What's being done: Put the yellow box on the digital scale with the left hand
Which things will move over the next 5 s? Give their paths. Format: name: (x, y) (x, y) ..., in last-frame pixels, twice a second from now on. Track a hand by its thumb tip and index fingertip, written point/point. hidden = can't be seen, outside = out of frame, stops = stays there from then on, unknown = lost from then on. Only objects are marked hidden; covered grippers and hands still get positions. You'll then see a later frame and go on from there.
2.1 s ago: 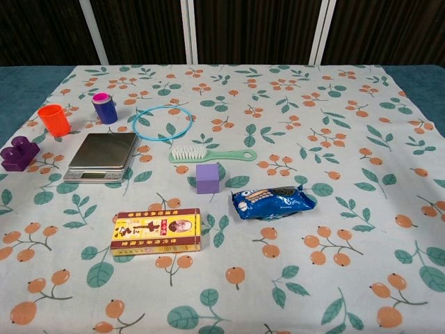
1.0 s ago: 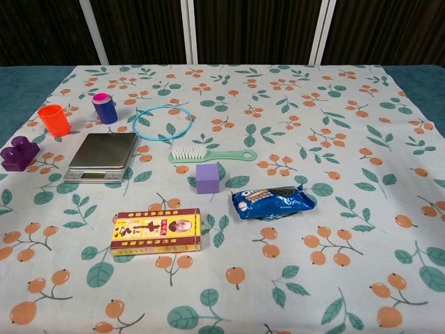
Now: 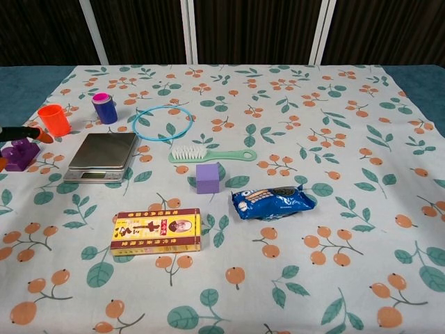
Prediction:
left robot hand: (5, 161)/(51, 141) (25, 185)/(70, 166) (29, 192)/(73, 174) (26, 193)/(70, 175) (25, 193)/(69, 175) (25, 193)/(69, 174) (26, 185)/(69, 164) (28, 163)/(74, 129) (48, 208)/(105, 123) (89, 233)/(142, 146) (120, 254)/(168, 173)

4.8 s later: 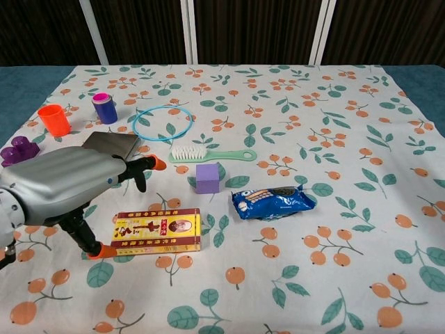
yellow box: (156, 232) (156, 232) (155, 229) (154, 183) (125, 130) (108, 115) (100, 129) (92, 138) (92, 141) (96, 141) (96, 141)
left robot hand: (114, 252)/(164, 166) (130, 257)/(175, 184) (134, 253)/(172, 193) (130, 203)/(161, 158) (101, 146)/(133, 109) (85, 129)/(115, 96) (80, 142)/(108, 112) (72, 150)/(99, 120) (71, 152)/(100, 119) (70, 141)/(108, 100) (56, 92)/(88, 17)

